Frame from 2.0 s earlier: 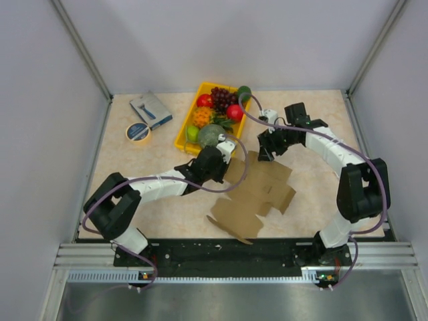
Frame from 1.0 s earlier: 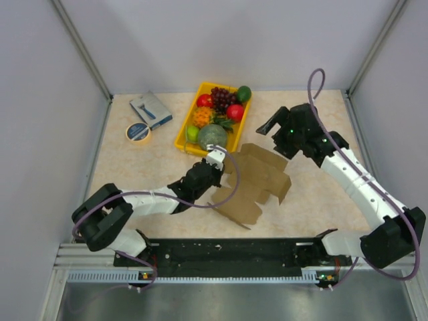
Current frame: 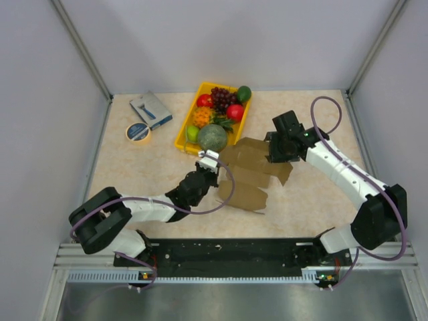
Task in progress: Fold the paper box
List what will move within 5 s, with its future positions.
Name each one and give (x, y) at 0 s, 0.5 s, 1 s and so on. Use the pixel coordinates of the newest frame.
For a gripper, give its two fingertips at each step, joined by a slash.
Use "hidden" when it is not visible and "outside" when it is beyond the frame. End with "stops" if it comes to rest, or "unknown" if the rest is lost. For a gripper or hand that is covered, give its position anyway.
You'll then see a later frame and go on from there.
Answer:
brown cardboard box: (251, 173) (253, 173) (256, 175) (260, 181) (261, 185) (265, 185) (270, 184) (273, 186) (273, 186) (275, 186) (279, 189)
robot's left gripper: (219, 163)/(219, 163) (220, 163)/(220, 163) (221, 164)/(221, 164) (224, 173)/(233, 177) (219, 173)/(225, 177) (219, 176)/(224, 178) (233, 184)/(239, 189) (240, 188)/(246, 194) (224, 183)/(233, 191) (237, 186)/(243, 193) (253, 186)/(258, 194)
robot's right gripper: (266, 142)/(267, 156) (263, 138)/(264, 151) (262, 146)/(262, 147) (264, 155)/(264, 155) (267, 158)/(267, 158) (267, 157)/(267, 157) (268, 165)/(268, 165) (272, 169)/(272, 169) stops

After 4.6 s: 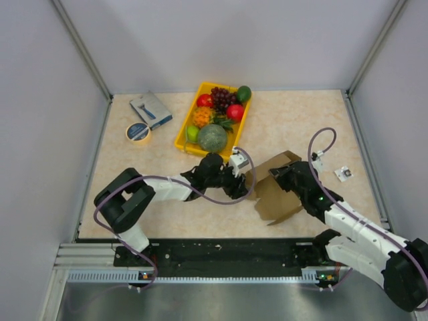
brown cardboard box: (276, 187) (280, 190) (285, 193) (286, 195) (285, 197) (283, 198) (281, 197) (280, 197) (276, 199) (275, 197) (275, 194)
robot's left gripper: (245, 185)/(250, 193) (258, 187)/(262, 195) (255, 186)/(262, 195) (256, 193)/(264, 202) (257, 190)/(265, 197) (259, 187)/(268, 196) (260, 186)/(266, 192) (259, 182)/(267, 189) (260, 180)/(261, 180) (259, 181)/(260, 181) (256, 177)/(261, 180)
robot's right gripper: (270, 170)/(271, 170) (271, 169)/(271, 169) (276, 174)/(276, 175) (279, 180)/(279, 180) (279, 184)/(279, 184) (277, 184)/(277, 184) (278, 184)/(278, 185) (277, 183)/(278, 183) (278, 181)/(279, 187) (281, 182)/(283, 188) (279, 181)/(279, 181)

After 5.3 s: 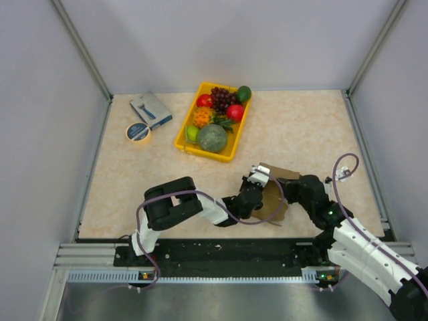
brown cardboard box: (274, 193) (273, 193) (272, 192) (270, 192) (268, 191) (266, 191) stops
robot's left gripper: (256, 175)/(256, 175) (249, 174)/(258, 177) (252, 171)/(256, 172) (246, 171)/(257, 174) (233, 187)/(247, 196) (232, 173)/(247, 179) (242, 166)/(255, 170) (246, 167)/(253, 169) (246, 170)/(253, 171) (243, 170)/(254, 173) (249, 172)/(255, 173)
robot's right gripper: (278, 180)/(278, 180) (277, 180)/(277, 181) (276, 179)/(276, 180) (275, 179)/(275, 180) (274, 179)/(274, 183) (260, 178)/(274, 190) (269, 185)/(288, 187) (280, 178)/(296, 181) (277, 177)/(290, 179) (278, 170)/(289, 172) (272, 174)/(281, 176)

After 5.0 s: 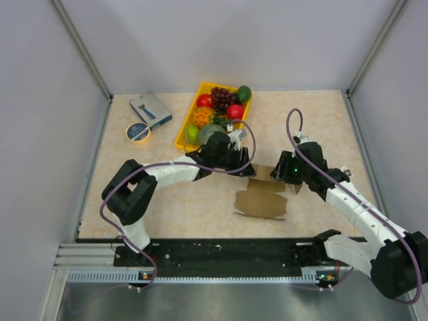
brown cardboard box: (265, 191) (260, 190) (256, 189) (254, 189) (252, 188) (249, 187) (246, 187) (244, 187) stops
robot's left gripper: (249, 172)/(255, 173) (244, 174)/(250, 175) (224, 172)/(235, 176) (224, 178)/(232, 183) (232, 174)/(241, 179) (233, 170)/(237, 171) (234, 170)/(234, 170) (231, 171)/(231, 171) (226, 170)/(234, 174) (226, 170)/(234, 173) (233, 164)/(234, 164)
robot's right gripper: (272, 174)/(280, 176) (268, 176)/(269, 176) (261, 172)/(261, 172) (260, 172)/(260, 172) (261, 172)/(261, 172) (262, 172)/(262, 172) (262, 169)/(265, 173) (258, 165)/(261, 172) (255, 170)/(255, 171) stops

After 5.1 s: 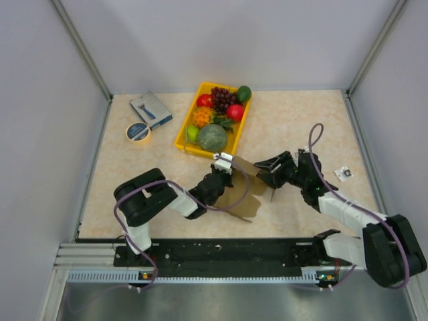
brown cardboard box: (241, 187) (241, 187) (241, 187) (239, 190) (239, 192) (238, 193) (234, 194) (230, 193) (228, 193) stops
robot's left gripper: (233, 165)/(233, 165) (228, 162)/(228, 162) (224, 163)/(224, 163) (225, 166)/(225, 166) (225, 168)/(225, 168) (230, 169)/(230, 169) (220, 168)/(220, 168) (219, 169)/(219, 169) (225, 170)/(225, 170) (217, 169)/(217, 169) (210, 172)/(210, 172)
robot's right gripper: (255, 164)/(257, 174) (257, 187)/(265, 188) (262, 185)/(269, 187) (256, 179)/(264, 181) (246, 178)/(259, 180) (234, 182)/(248, 181) (259, 170)/(276, 165) (257, 181)/(262, 178) (243, 188)/(248, 181) (241, 181)/(251, 177) (232, 180)/(245, 175)

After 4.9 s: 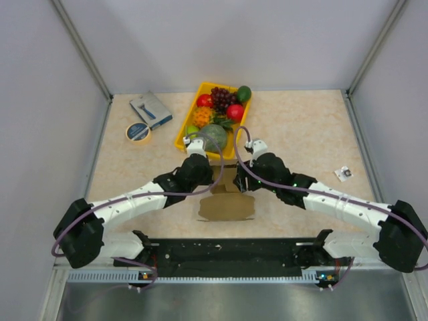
brown cardboard box: (227, 192) (225, 191) (226, 192) (226, 192) (225, 194) (224, 197) (224, 209) (230, 206) (232, 202) stops
robot's left gripper: (212, 172)/(212, 172) (206, 173)/(206, 173) (206, 172)/(206, 172) (206, 173)/(206, 173) (205, 173)/(205, 173) (210, 176)/(210, 176) (223, 190)/(223, 190) (215, 175)/(231, 188) (173, 178)/(185, 179) (200, 217)/(201, 216) (216, 212)/(216, 211)
robot's right gripper: (234, 180)/(246, 175) (229, 178)/(240, 172) (229, 172)/(236, 168) (234, 167)/(234, 167) (230, 173)/(244, 168) (238, 180)/(256, 172) (250, 181)/(264, 179) (262, 189)/(274, 194) (255, 189)/(267, 191) (249, 187)/(258, 188) (243, 189)/(252, 191)

